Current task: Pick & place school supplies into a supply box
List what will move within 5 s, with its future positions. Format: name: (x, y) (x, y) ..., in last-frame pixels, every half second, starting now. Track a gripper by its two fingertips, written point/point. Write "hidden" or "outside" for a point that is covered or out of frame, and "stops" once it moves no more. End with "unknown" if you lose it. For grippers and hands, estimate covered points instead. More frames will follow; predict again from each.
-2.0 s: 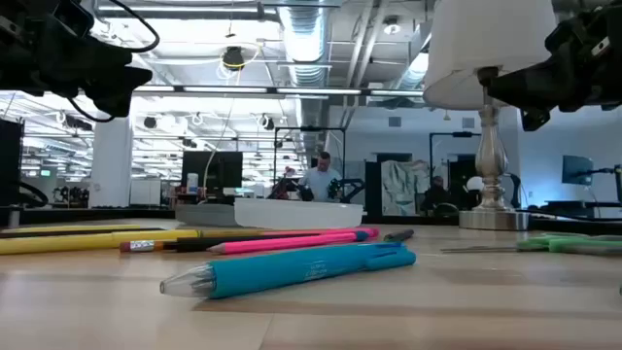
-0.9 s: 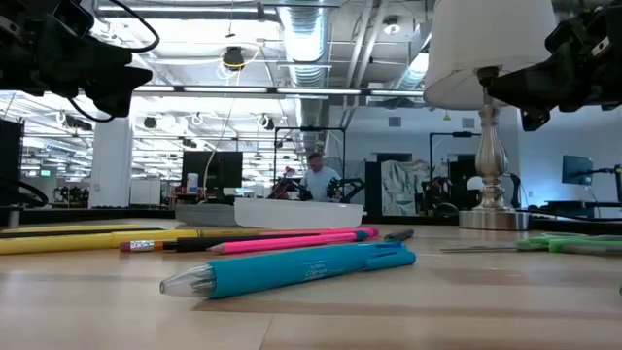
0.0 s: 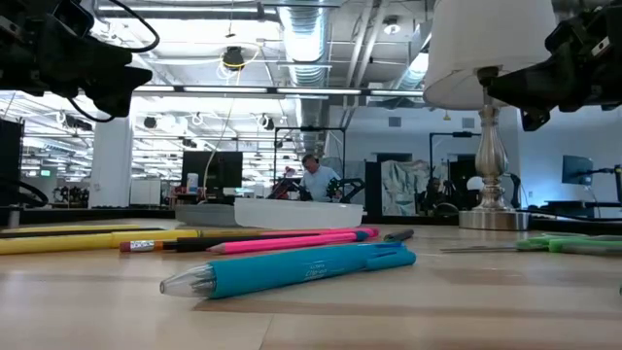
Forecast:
robot's left gripper: (150, 76)/(133, 62) (150, 76)/(133, 62) (150, 76)/(133, 62) (150, 76)/(133, 62) (150, 76)/(133, 62) (150, 76)/(133, 62) (150, 76)/(133, 62) (153, 75)/(138, 58) (166, 81)/(164, 68) (152, 10)/outside outside
robot's right gripper: (491, 87)/(487, 92) (491, 87)/(487, 92) (491, 87)/(487, 92) (491, 87)/(487, 92) (491, 87)/(487, 92) (491, 87)/(487, 92) (491, 87)/(487, 92) (491, 88)/(487, 90) (493, 38)/(489, 43) outside outside

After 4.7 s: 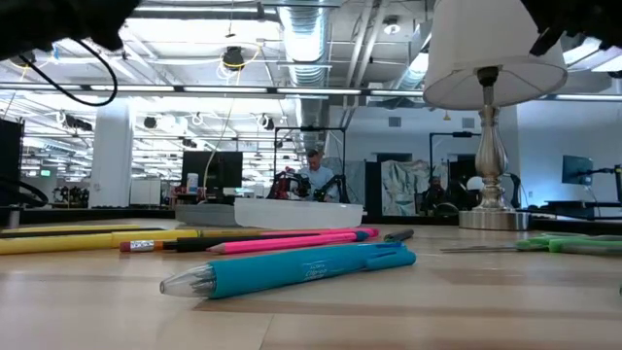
robot's left gripper: outside outside outside (211, 77)/(209, 68) (145, 128)/(149, 117) (94, 197)/(100, 197) (100, 202)/(106, 200) (87, 226)/(90, 228) (63, 237)/(66, 240) (67, 240)/(65, 243) (55, 244)/(50, 246)
robot's right gripper: outside outside outside (402, 52)/(400, 54) (389, 90)/(387, 91) (385, 81)/(384, 83) stops

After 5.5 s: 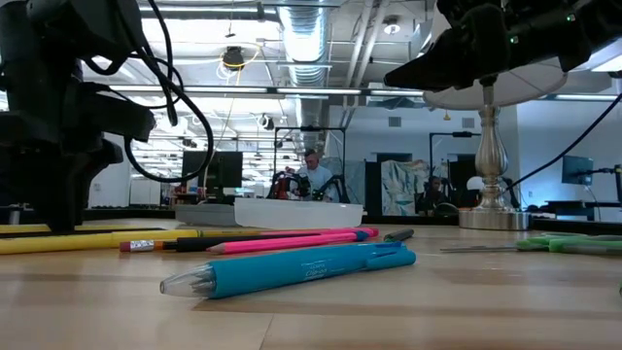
yellow marker: (61, 228) (61, 228) (61, 228) (81, 217) (180, 165) (277, 142) hidden hidden hidden hidden hidden
robot's left gripper: (65, 243)/(59, 245) (63, 244)/(59, 245) (68, 243)/(65, 244) (96, 216)/(95, 217) (175, 169)/(175, 170) (290, 131)/(292, 130) (300, 193)/(302, 193) (298, 191)/(304, 191) (303, 156)/(303, 154) (273, 134)/(271, 134) (260, 136)/(258, 139)
robot's right gripper: (385, 80)/(383, 81) (385, 80)/(383, 81) (385, 80)/(383, 81) (385, 80)/(383, 81) (385, 80)/(383, 82) (386, 77)/(385, 79) (392, 87)/(390, 89) (397, 101)/(395, 103) (461, 171)/(456, 170) (417, 183)/(412, 180) (481, 195)/(474, 194)

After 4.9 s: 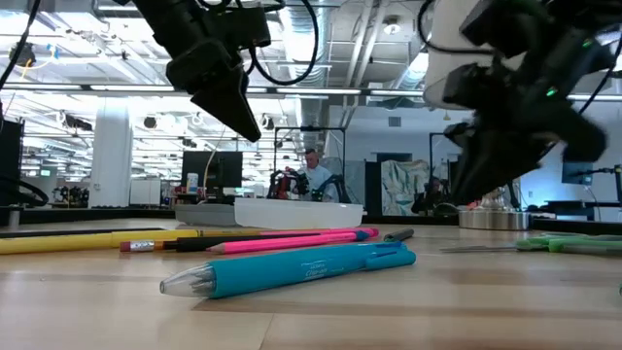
gray pen: (612, 251) (612, 251) (612, 251) (619, 253) (619, 253) (619, 253) (617, 253) (605, 250) (585, 244) (581, 239) (522, 181)
green-handled scissors: (546, 244) (546, 244) (546, 244) (546, 244) (546, 244) (546, 244) (546, 244) (543, 244) (529, 243) stops
robot's left gripper: (260, 136)/(258, 138) (255, 139)/(253, 141) (258, 137)/(258, 139) (258, 136)/(258, 139) (257, 136)/(258, 139) (257, 137)/(258, 139) (257, 137)/(258, 139) (256, 137)/(256, 140) (256, 138)/(256, 140) (253, 139)/(253, 142) (240, 147)/(239, 150)
robot's right gripper: (462, 201)/(456, 200) outside/(614, 198) outside outside outside outside outside outside (597, 251)/(596, 251) (596, 250)/(595, 250) (530, 186)/(528, 186)

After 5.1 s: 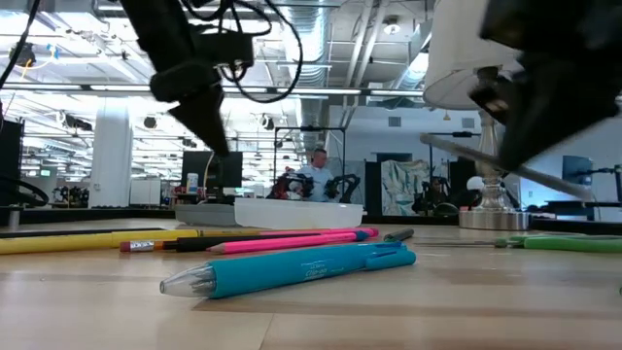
gray pen: (507, 166) (381, 127) (328, 160) hidden hidden hidden hidden hidden hidden hidden hidden
robot's left gripper: (227, 152)/(226, 156) (184, 140)/(180, 150) (180, 123)/(178, 134) (173, 122)/(172, 134) (173, 122)/(172, 134) (154, 147)/(151, 155) (124, 206)/(119, 208) (108, 231)/(102, 236) (91, 246)/(85, 250) (85, 250)/(82, 251) (86, 250)/(83, 250)
robot's right gripper: (498, 168)/(496, 168) (365, 125)/(365, 125) (326, 164)/(325, 164) (317, 195)/(316, 194) (317, 195)/(313, 185) (331, 123)/(326, 119) (389, 84)/(377, 86) (429, 83)/(413, 83) (466, 82)/(447, 83) (478, 92)/(461, 91) (469, 96)/(454, 94)

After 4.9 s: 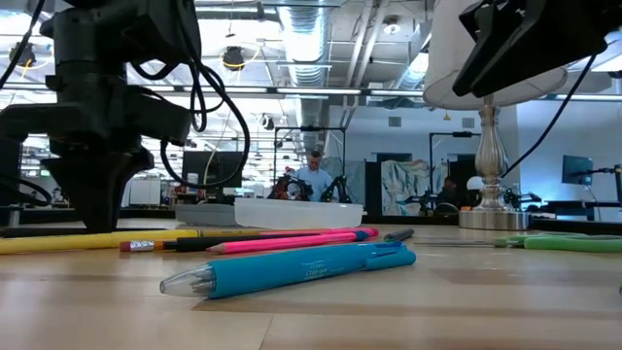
black pen: (86, 232) (86, 232) (91, 222) (91, 220) (192, 155) (287, 135) (312, 170) hidden hidden hidden hidden
robot's left gripper: (85, 250)/(82, 251) (86, 250)/(83, 250) (106, 227)/(104, 228) (108, 223)/(106, 224) (204, 157)/(203, 158) (310, 117)/(311, 117) (315, 182)/(316, 182) (304, 185)/(307, 187) (300, 188)/(302, 190) (243, 177)/(238, 180) (192, 152)/(186, 160)
robot's right gripper: (473, 94)/(457, 93) (462, 98)/(448, 97) (464, 100)/(450, 98) (465, 101)/(450, 99) (463, 99)/(449, 98) (462, 99)/(449, 98) (466, 105)/(452, 102) (451, 111)/(440, 108) (442, 132)/(432, 130) (427, 218)/(416, 208) (412, 226)/(400, 218)

